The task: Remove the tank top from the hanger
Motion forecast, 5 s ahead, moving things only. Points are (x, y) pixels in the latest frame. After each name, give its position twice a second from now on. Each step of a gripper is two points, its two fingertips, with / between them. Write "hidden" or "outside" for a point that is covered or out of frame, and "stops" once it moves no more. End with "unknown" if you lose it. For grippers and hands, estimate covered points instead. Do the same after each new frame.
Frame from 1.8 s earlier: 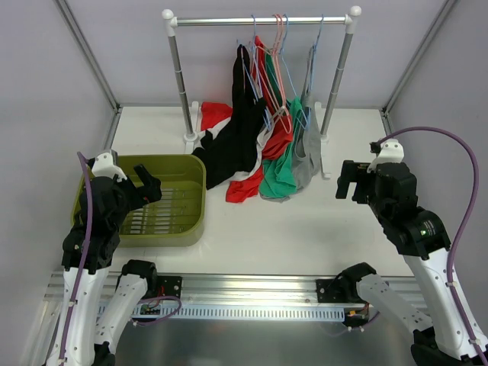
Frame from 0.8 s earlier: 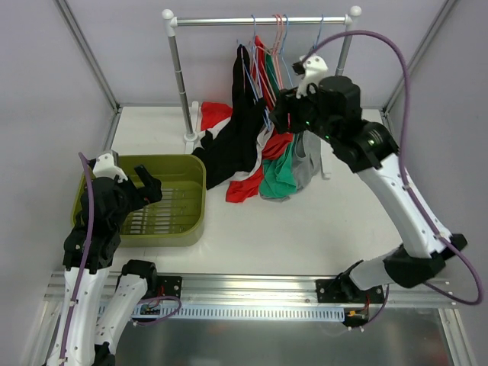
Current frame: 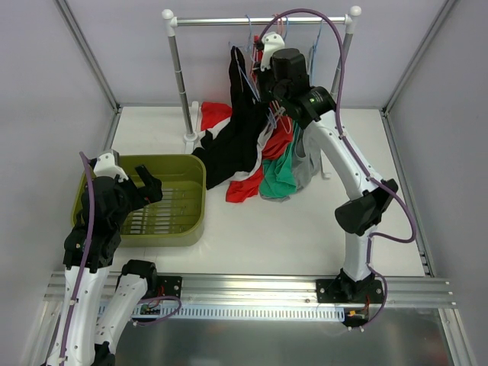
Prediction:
black tank top: (232, 133) (233, 130) (245, 135) (285, 156) (312, 180) (317, 199) (316, 199) (309, 194) (301, 205) (291, 218) (282, 218)
blue wire hanger: (252, 75) (252, 67) (277, 81) (342, 120) (384, 157) (386, 178) (379, 182) (369, 186) (351, 167) (347, 129) (365, 92)
robot's left gripper: (130, 188)/(159, 180) (130, 188)/(159, 180) (138, 187)/(166, 181) (170, 143)/(194, 150) (273, 121)/(296, 146) (315, 123)/(332, 145) (336, 140)/(337, 141) (287, 106)/(287, 106) (304, 135)/(304, 136) (302, 233)/(303, 233) (267, 217)/(285, 226)
robot's right gripper: (259, 86)/(260, 85) (260, 80)/(260, 80) (286, 94)/(286, 94) (370, 142)/(370, 142) (418, 194)/(418, 194) (405, 211)/(405, 211) (402, 208)/(403, 208) (379, 221)/(380, 221) (385, 221)/(385, 220) (353, 161)/(353, 161) (366, 138)/(366, 138)

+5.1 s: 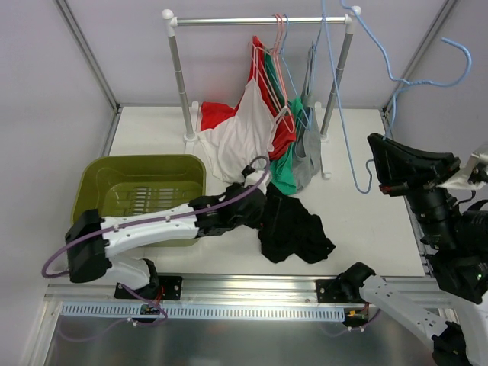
black tank top: (282, 218) (282, 218) (282, 218) (282, 218) (282, 218) (282, 218) (288, 223) (273, 201) (191, 152) (169, 166) (174, 201)
blue wire hanger: (374, 88) (275, 103) (243, 66) (239, 69) stops
robot's left gripper: (250, 208)/(277, 219) (202, 187)/(231, 197) (193, 198)/(220, 211) (195, 200)/(222, 213) (222, 195)/(249, 209) (273, 207)/(295, 223) (293, 232)/(294, 232) (272, 211)/(273, 212) (197, 134)/(199, 134) (160, 165)/(162, 164) (140, 171)/(173, 165)
robot's right gripper: (371, 133)/(371, 133) (285, 121)/(286, 121) (253, 80)/(253, 80) (247, 84)/(248, 84) (250, 98)/(276, 91) (346, 196)/(375, 177) (339, 219)/(365, 200) (334, 214)/(360, 198) (336, 209)/(364, 195) (328, 199)/(356, 187) (310, 160)/(338, 151)

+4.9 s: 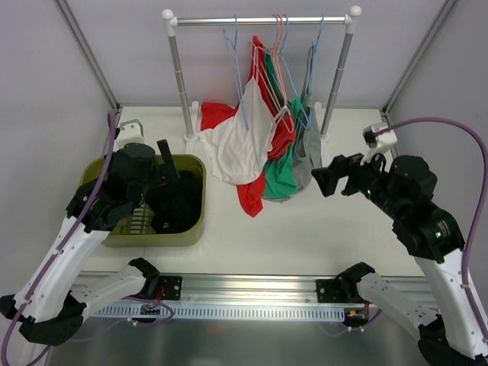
white tank top: (239, 137) (239, 137) (239, 137) (239, 137) (239, 135) (239, 133) (249, 131) (276, 138) (318, 164) (318, 202) (316, 217)
pink wire hanger: (273, 76) (273, 76) (273, 76) (272, 76) (268, 77) (267, 74) (280, 74) (317, 84) (367, 120) (355, 164) (348, 182)
robot's left gripper: (139, 171)/(172, 164) (146, 190)/(178, 190) (145, 193)/(177, 193) (147, 193)/(178, 193) (148, 192)/(180, 194) (148, 192)/(180, 194) (148, 192)/(179, 193) (150, 192)/(181, 193) (179, 154)/(206, 161) (282, 139)/(301, 156) (301, 137)/(310, 144)
robot's right gripper: (313, 170)/(341, 160) (284, 106)/(297, 101) (276, 89)/(283, 86) (276, 90)/(283, 88) (276, 91)/(278, 91) (273, 89)/(273, 89) (289, 75)/(289, 75) (331, 102)/(331, 102) (392, 153)/(393, 152) (371, 205)/(371, 205) (370, 206)/(371, 206)

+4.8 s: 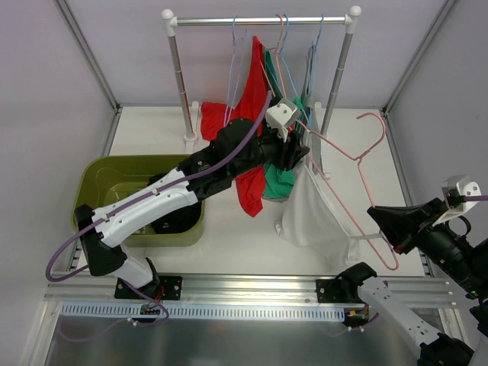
white tank top: (317, 217) (314, 216) (312, 216) (309, 214) (301, 212) (299, 224) (297, 235) (294, 239) stops
pink wire hanger: (349, 181) (345, 182) (342, 182) (338, 184) (328, 189) (328, 141) (364, 89) (333, 95) (290, 95) (271, 79) (254, 70)
robot's left gripper: (299, 139)/(309, 148) (305, 137)/(306, 137) (291, 138)/(291, 138) (290, 138)/(290, 138) (245, 121)/(246, 121) (284, 176)/(285, 176) (291, 216)/(291, 217) (249, 193)/(273, 207) (197, 185)/(225, 197) (182, 200)/(209, 212) (180, 204)/(207, 215)
robot's right gripper: (371, 206)/(372, 206) (368, 207)/(369, 207) (364, 203)/(364, 202) (363, 204)/(363, 203) (362, 225)/(363, 225) (345, 177)/(345, 177) (366, 141)/(366, 141) (358, 125)/(358, 125) (304, 117)/(304, 117) (283, 87)/(283, 87) (266, 84)/(266, 84)

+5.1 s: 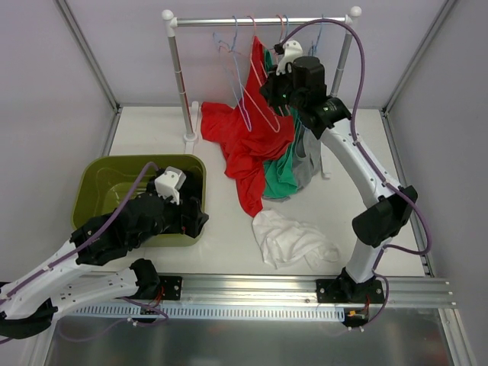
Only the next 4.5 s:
white tank top: (294, 239) (294, 239) (294, 239) (295, 248) (272, 199) (183, 174) (155, 192) (153, 207) stops
robot's left gripper: (181, 204)/(208, 215) (222, 197)/(248, 210) (283, 218)/(303, 236) (304, 252)/(304, 252) (273, 196)/(274, 197) (166, 143)/(167, 143) (133, 184)/(163, 173) (112, 194)/(144, 182) (117, 201)/(147, 189) (120, 203)/(150, 192)
robot's right gripper: (261, 90)/(261, 90) (259, 98)/(282, 92) (343, 173)/(374, 163) (336, 203)/(364, 190) (345, 205)/(375, 194) (347, 204)/(377, 194) (348, 187)/(382, 185) (369, 199)/(405, 201) (359, 204)/(395, 204) (360, 205)/(395, 206)

